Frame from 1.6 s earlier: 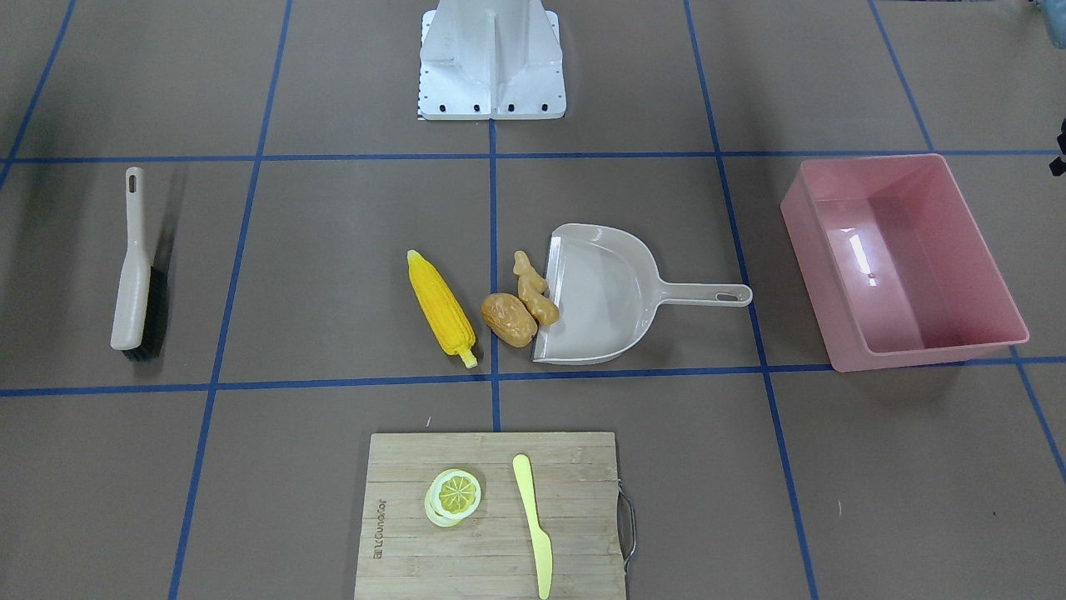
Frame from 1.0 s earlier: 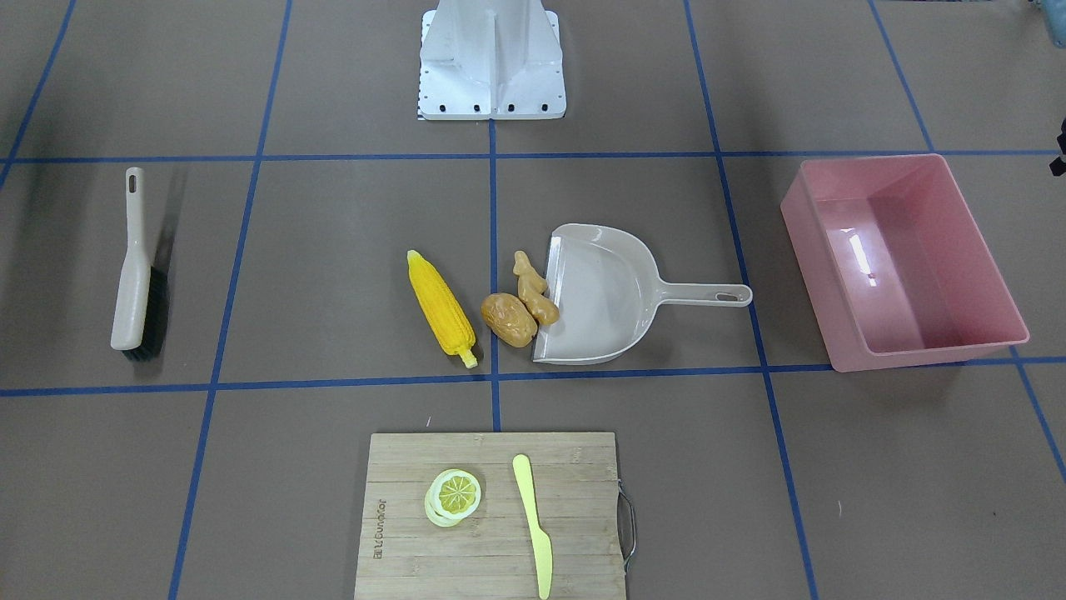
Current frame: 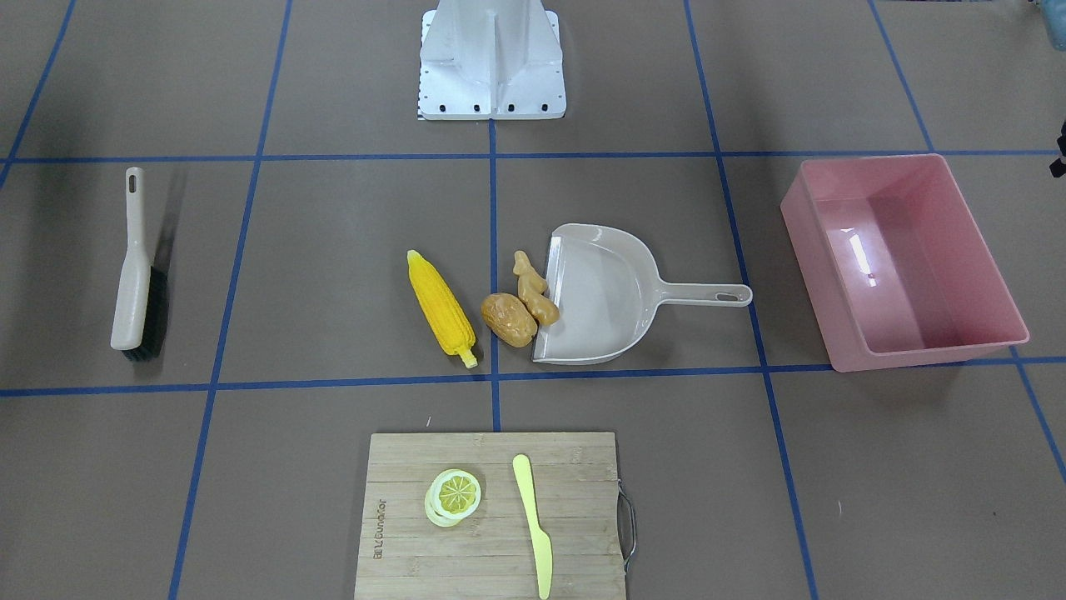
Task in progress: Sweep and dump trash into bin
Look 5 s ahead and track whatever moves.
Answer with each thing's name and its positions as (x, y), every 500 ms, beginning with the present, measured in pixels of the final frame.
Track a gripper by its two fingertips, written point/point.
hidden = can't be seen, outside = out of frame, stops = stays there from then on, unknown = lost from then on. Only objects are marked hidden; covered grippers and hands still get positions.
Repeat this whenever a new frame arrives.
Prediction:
white brush with black bristles: (137, 273) (137, 273) (137, 273) (137, 273) (137, 273) (136, 273) (134, 273) (132, 271) (130, 264) (189, 279) (254, 296)
robot's left gripper: outside/(1048, 173) outside/(1049, 173) outside/(1048, 172) outside/(1049, 173) outside/(1049, 174) outside/(1045, 173) (1060, 197)/(996, 176) (909, 236)/(853, 197) (794, 248)/(746, 201) (762, 272)/(716, 222) (744, 287)/(715, 232)
robot's right gripper: outside outside (83, 218)/(12, 229) (134, 230)/(70, 238) (173, 223)/(113, 230) (173, 222)/(113, 227) (167, 222)/(118, 225) (151, 222)/(135, 223) (150, 206)/(133, 207) (196, 214)/(176, 215) (246, 226)/(225, 228)

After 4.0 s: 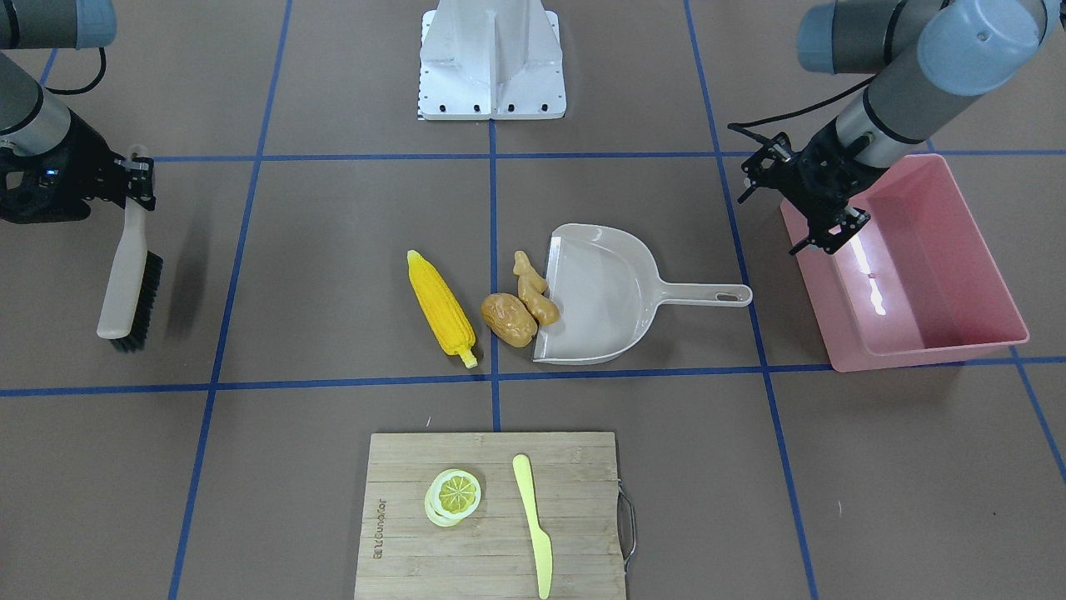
white brush with black bristles: (130, 263) (195, 281) (260, 298) (329, 286) (393, 276) (442, 274) (484, 267) (526, 259) (541, 252) (528, 246) (514, 241)
yellow corn cob: (441, 308) (441, 308) (441, 308) (441, 308) (449, 307) (480, 299) (519, 291) (559, 283) (578, 280) (575, 283) (572, 287)
brown potato: (508, 318) (508, 318) (508, 318) (508, 318) (511, 317) (526, 313) (567, 314) (607, 315) (630, 315) stops
tan ginger root: (535, 288) (535, 288) (535, 288) (535, 288) (536, 288) (545, 286) (569, 274) (594, 263) stops
robot's left gripper: (789, 251)/(742, 203) (761, 274)/(715, 223) (741, 288)/(714, 233) (717, 303)/(699, 251) (709, 320)/(693, 269) (698, 324)/(685, 276) (692, 316)/(682, 280) (690, 309)/(685, 288) stops
robot's right gripper: (152, 206)/(135, 207) (201, 215)/(181, 215) (254, 228)/(234, 230) (340, 231)/(322, 232) (383, 225)/(367, 226) (427, 227)/(412, 230) (468, 225)/(454, 230) (516, 211)/(501, 216) (554, 199)/(539, 203) (546, 201)/(531, 205) (517, 193)/(503, 197)

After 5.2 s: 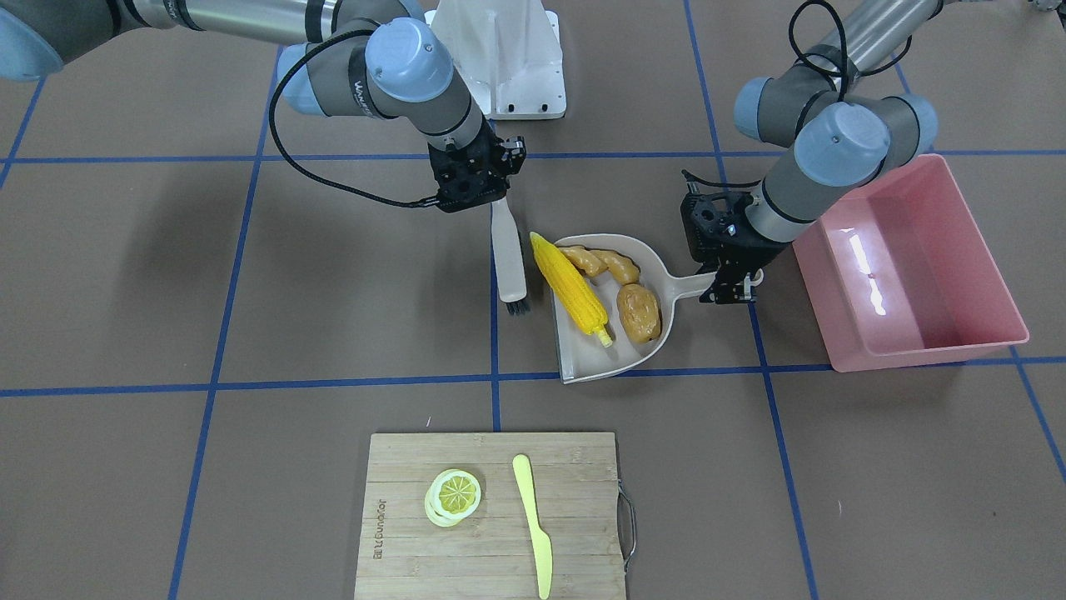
white brush with black bristles: (508, 238) (500, 232) (492, 225) (464, 223) (428, 224) (386, 223) (333, 216) (276, 210) (173, 207) (122, 216) (129, 234)
white dustpan: (626, 303) (623, 304) (619, 305) (614, 308) (610, 312) (611, 311) (615, 309) (625, 306) (758, 295) (918, 261) (973, 210)
yellow corn cob: (571, 288) (568, 288) (564, 288) (557, 293) (551, 299) (550, 299) (550, 296) (557, 293) (689, 289) (854, 265) (923, 223)
brown potato: (640, 313) (636, 313) (632, 313) (627, 316) (621, 319) (623, 318) (627, 313) (639, 307) (776, 288) (933, 250) (989, 198)
tan ginger root: (600, 263) (597, 264) (594, 265) (587, 268) (580, 272) (579, 272) (578, 267) (583, 263) (702, 252) (848, 225) (909, 185)
robot's left gripper: (698, 304)/(694, 285) (701, 303)/(697, 284) (694, 304)/(690, 285) (685, 305)/(680, 286) (680, 306)/(674, 286) (676, 304)/(670, 285) (666, 300)/(659, 281) (698, 284)/(688, 265) (833, 245)/(813, 227) (964, 191)/(939, 177) (1017, 136)/(992, 126)
robot's right gripper: (507, 187)/(492, 191) (498, 180)/(484, 184) (493, 175)/(479, 179) (472, 172)/(457, 176) (430, 166)/(415, 169) (405, 167)/(390, 169) (383, 165)/(367, 166) (293, 144)/(275, 145) (180, 139)/(161, 140) (140, 161)/(122, 162) (147, 184)/(131, 186)

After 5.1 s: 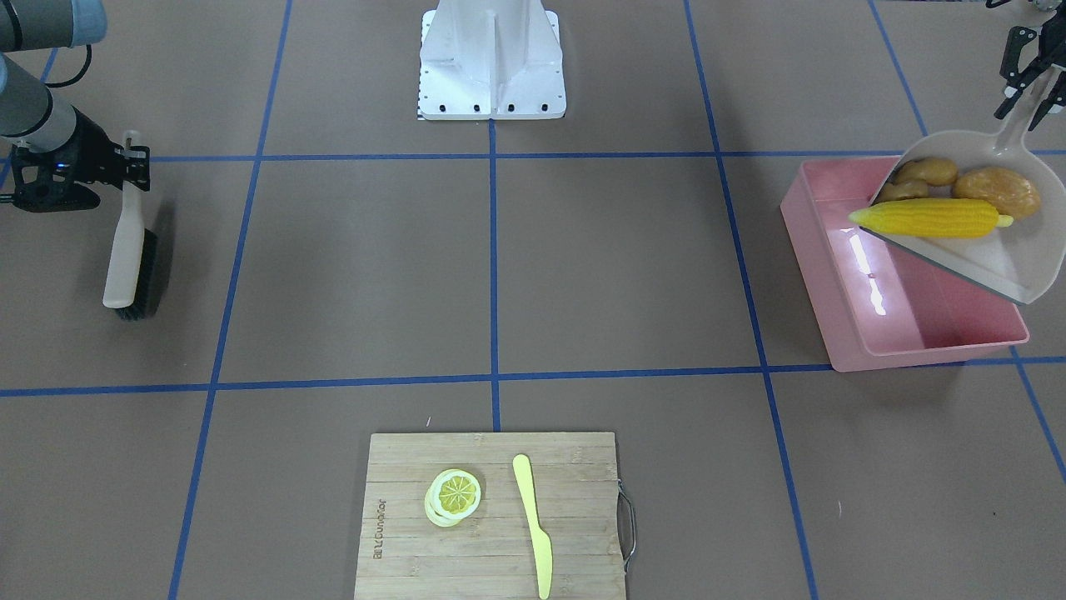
white dustpan: (979, 203) (986, 196) (987, 185) (972, 168) (957, 151) (838, 181) (714, 213) (598, 244) (607, 249) (616, 254) (618, 255)
yellow corn cob: (931, 218) (940, 234) (943, 255) (931, 292) (918, 330) stops
brown potato: (996, 192) (1007, 188) (997, 198) (932, 246) (866, 294) stops
tan ginger root: (916, 180) (927, 179) (926, 184) (893, 206) (861, 227) stops
robot's left gripper: (1018, 131)/(993, 121) (1036, 114)/(1011, 105) (1050, 108)/(1023, 100) (1045, 85)/(1020, 74) (1041, 74)/(1018, 61) (981, 127)/(962, 111) (783, 211)/(777, 192) (665, 241)/(664, 222) (663, 239)/(663, 212) (705, 263)/(697, 208) (916, 279)/(863, 231)
robot's right gripper: (147, 186)/(131, 187) (148, 189)/(132, 190) (148, 191)/(132, 191) (154, 194)/(133, 195) (170, 190)/(112, 193) (123, 210)/(60, 211) (2, 231)/outside outside outside outside outside

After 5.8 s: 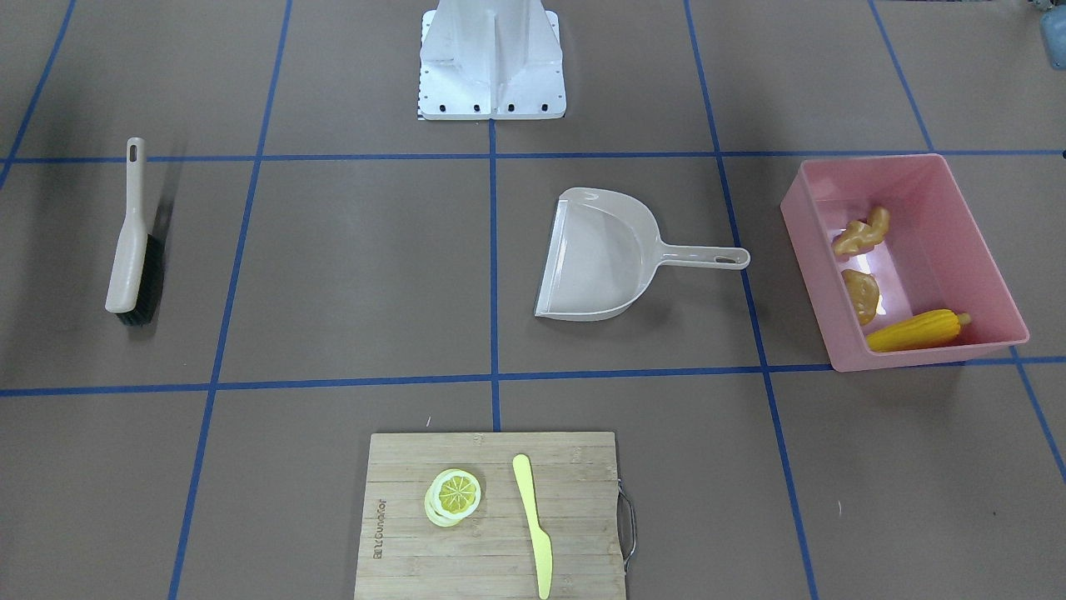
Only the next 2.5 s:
robot's left gripper: outside outside/(1056, 199) outside/(1049, 198) outside/(1047, 197) outside/(1059, 195) outside

